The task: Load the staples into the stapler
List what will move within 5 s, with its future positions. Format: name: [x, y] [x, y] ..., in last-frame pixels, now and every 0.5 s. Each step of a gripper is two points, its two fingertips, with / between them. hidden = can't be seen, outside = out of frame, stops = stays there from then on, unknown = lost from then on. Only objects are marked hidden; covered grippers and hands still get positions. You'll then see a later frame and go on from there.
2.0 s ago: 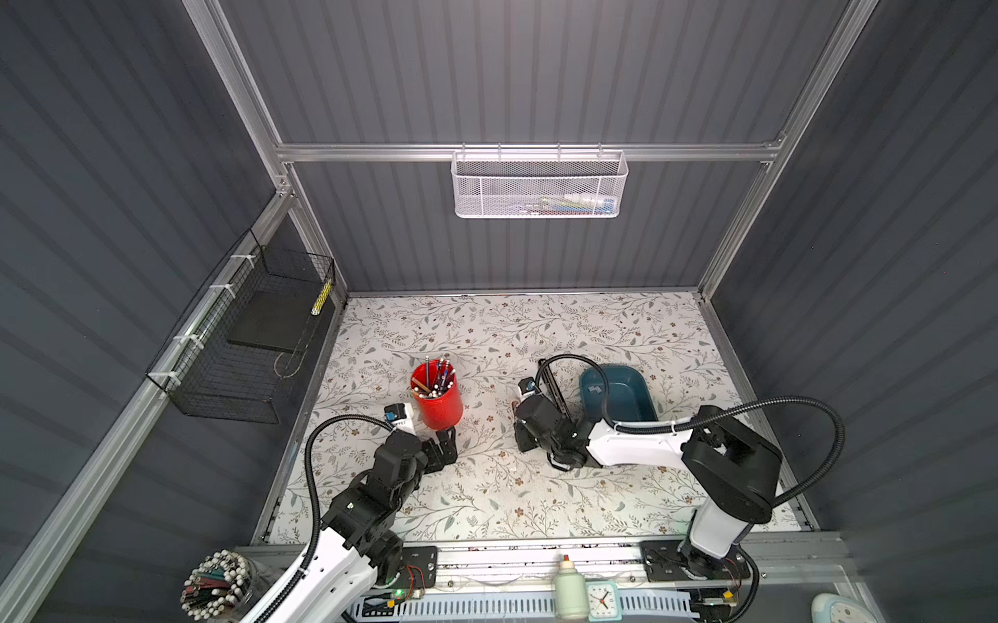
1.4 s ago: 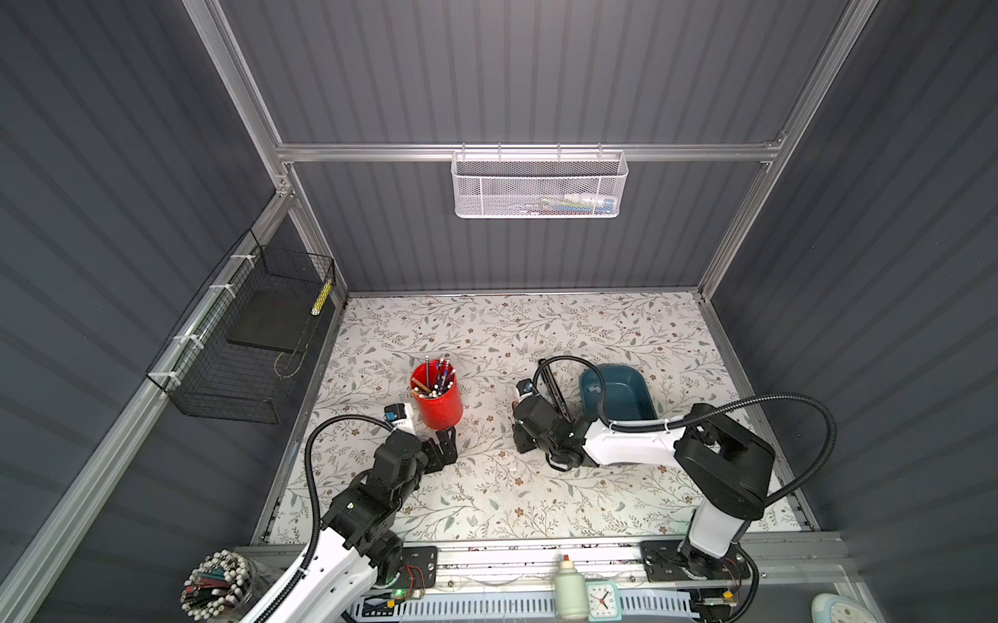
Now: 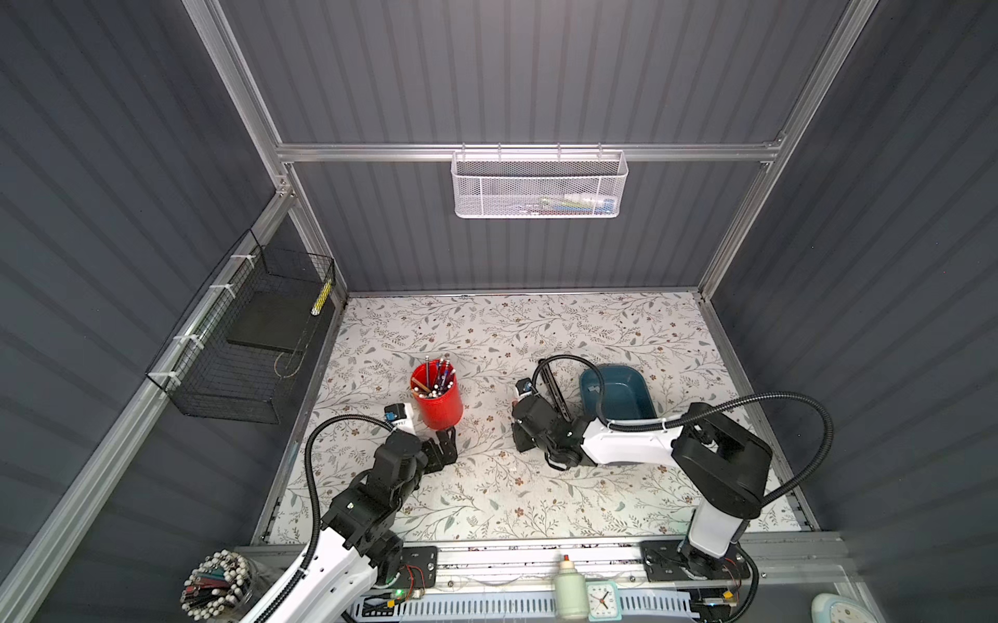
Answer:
small pink stapler: [518, 411] [518, 411] [518, 411] [518, 411] hidden hidden hidden hidden [518, 416] [518, 420] [511, 432]
robot's left gripper: [416, 439]/[453, 429] [416, 439]/[453, 429] [416, 439]/[453, 429] [416, 439]/[453, 429] [416, 439]/[453, 429] [416, 439]/[453, 429] [415, 439]/[453, 429] [433, 427]/[468, 430] [456, 428]/[488, 434] stops
robot's right gripper: [517, 423]/[521, 422] [517, 423]/[521, 422] [518, 424]/[521, 423] [518, 427]/[521, 426] [518, 427]/[523, 425] [519, 432]/[528, 429] [520, 436]/[536, 430] [518, 447]/[540, 438] [516, 441]/[533, 434] [520, 441]/[530, 437] [515, 458]/[524, 453]

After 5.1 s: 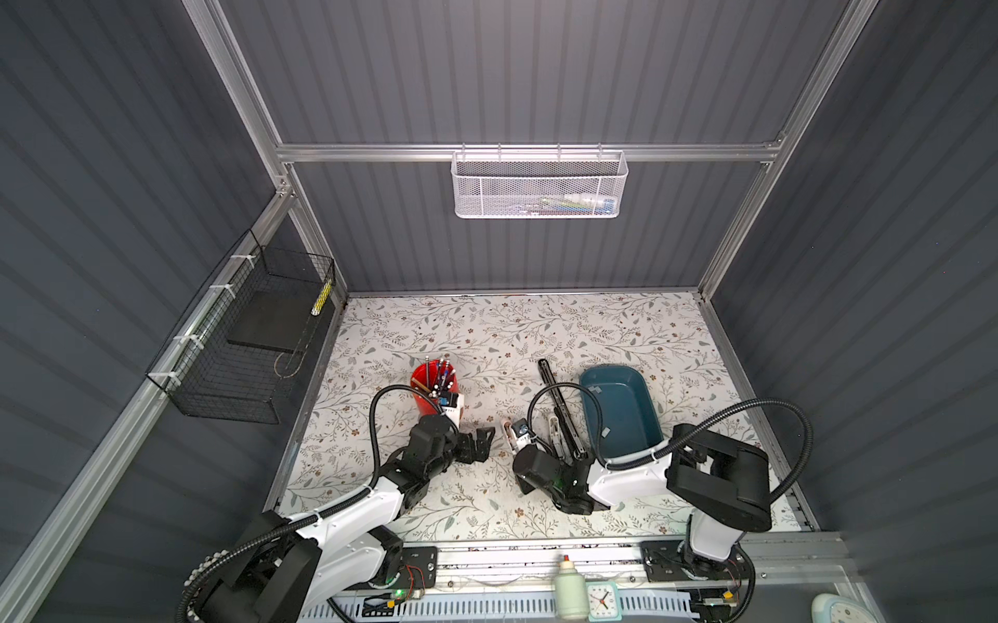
small pink stapler: [510, 435] [504, 443] [502, 447] [507, 452] hidden hidden [521, 453] [516, 449] [516, 447] [516, 447] hidden
robot's left gripper: [460, 424]/[494, 430] [487, 428]/[504, 435] [501, 431]/[512, 439] [505, 428]/[516, 437] [520, 450]/[525, 456] [512, 443]/[520, 451] [505, 440]/[515, 448] [505, 447]/[515, 455] [505, 450]/[516, 459] [502, 449]/[514, 457] [488, 429]/[507, 440]
robot's right gripper: [514, 459]/[523, 454] [501, 475]/[509, 468] [501, 472]/[509, 466] [508, 470]/[517, 464] [515, 462]/[523, 457] [517, 462]/[530, 454] [523, 455]/[535, 447] [518, 454]/[526, 449] stops

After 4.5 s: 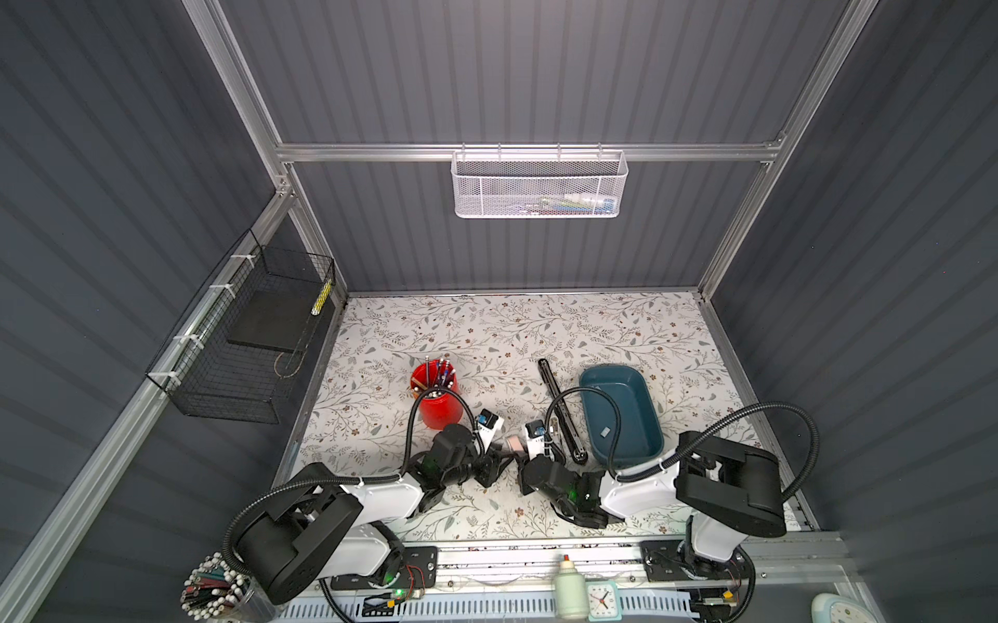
small beige stapler: [555, 438] [555, 438] [555, 438] [555, 438] hidden [555, 438] [555, 438] [550, 436] [538, 439] [530, 445] [530, 445]
robot's left gripper: [502, 449]/[514, 457] [488, 429]/[507, 440] [467, 426]/[492, 434] [458, 430]/[484, 438] [460, 432]/[487, 440] [493, 434]/[516, 444] [498, 425]/[522, 435] [505, 423]/[528, 434] [509, 419]/[529, 426] [515, 419]/[535, 427] [527, 423]/[544, 432]
robot's right gripper: [515, 455]/[523, 451] [515, 459]/[530, 453] [500, 440]/[519, 435] [496, 440]/[514, 435] [523, 439]/[543, 433] [552, 463]/[571, 457] [547, 461]/[563, 456] [546, 456]/[556, 453] [536, 460]/[544, 456] [527, 465]/[534, 460] [526, 465]/[533, 461]

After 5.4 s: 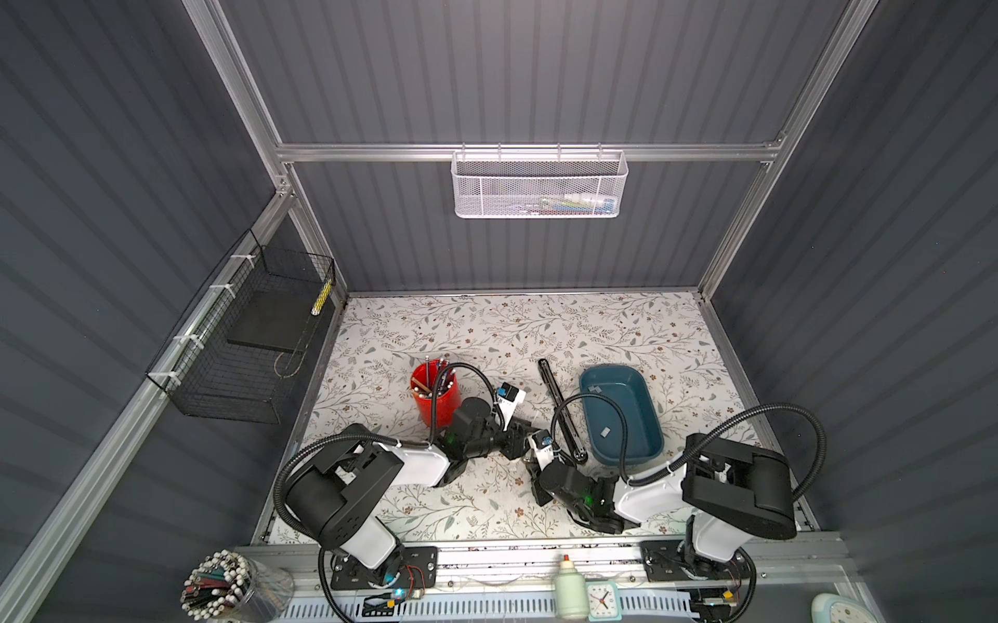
small beige stapler: [532, 445] [535, 441] [535, 439] [537, 439] [542, 445] [545, 449] [547, 453] stops
robot's left gripper: [533, 426]/[544, 435] [532, 445]/[543, 457] [511, 421]/[531, 435] [501, 419]/[523, 430] [504, 423]/[526, 435] [523, 420]/[544, 434] [543, 424]/[553, 434] stops
robot's right gripper: [526, 466]/[533, 462] [527, 466]/[536, 461] [532, 462]/[548, 455] [542, 462]/[559, 454] [540, 468]/[552, 461] [545, 469]/[555, 464] [544, 469]/[553, 464] [553, 470]/[566, 464] [558, 475]/[575, 466] [560, 475]/[581, 465] [547, 467]/[561, 460]

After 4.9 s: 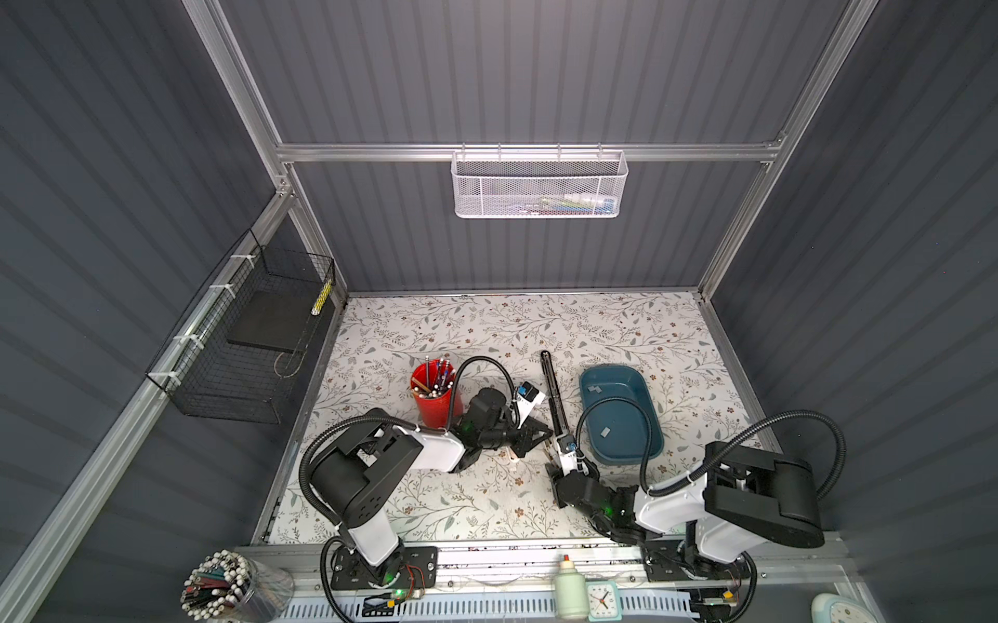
robot's left gripper: [548, 429]/[552, 433] [546, 428]/[551, 433] [554, 447]/[562, 459] [554, 453]/[561, 467] [551, 452]/[560, 465] [550, 447]/[558, 461] stops
robot's right gripper: [546, 467]/[562, 459] [550, 468]/[561, 462] [549, 467]/[559, 463] [549, 470]/[562, 464] [553, 471]/[573, 461] [561, 464]/[576, 456] [557, 446]/[569, 441] stops

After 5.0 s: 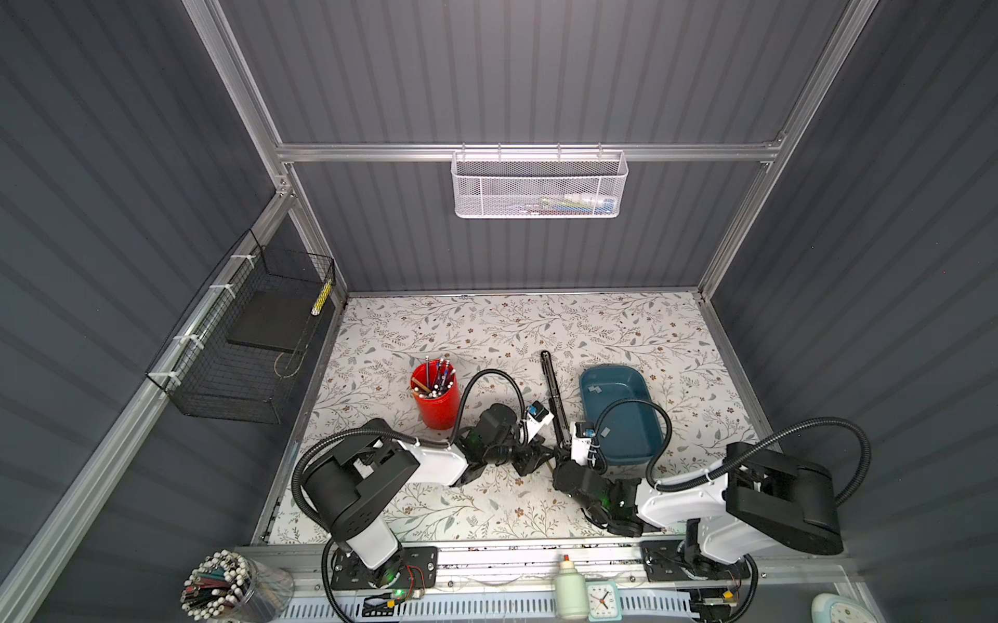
long black stapler: [555, 403] [555, 403] [555, 403] [555, 403] [555, 403] [554, 404] [552, 406] [552, 409] [552, 410] [553, 413] [559, 425]
robot's left gripper: [545, 442]/[555, 454] [544, 433]/[556, 446] [525, 402]/[541, 414] [524, 401]/[540, 413] [520, 398]/[537, 408] [518, 399]/[536, 407] [522, 394]/[541, 399] [530, 392]/[552, 394] [536, 376]/[555, 374] [538, 370]/[551, 370] [553, 385]/[566, 393]
robot's right gripper: [554, 451]/[562, 450] [558, 444]/[573, 439] [564, 435]/[585, 431] [556, 439]/[581, 434] [553, 437]/[574, 432] [552, 432]/[561, 429] [559, 434]/[565, 432] [558, 436]/[564, 434] stops

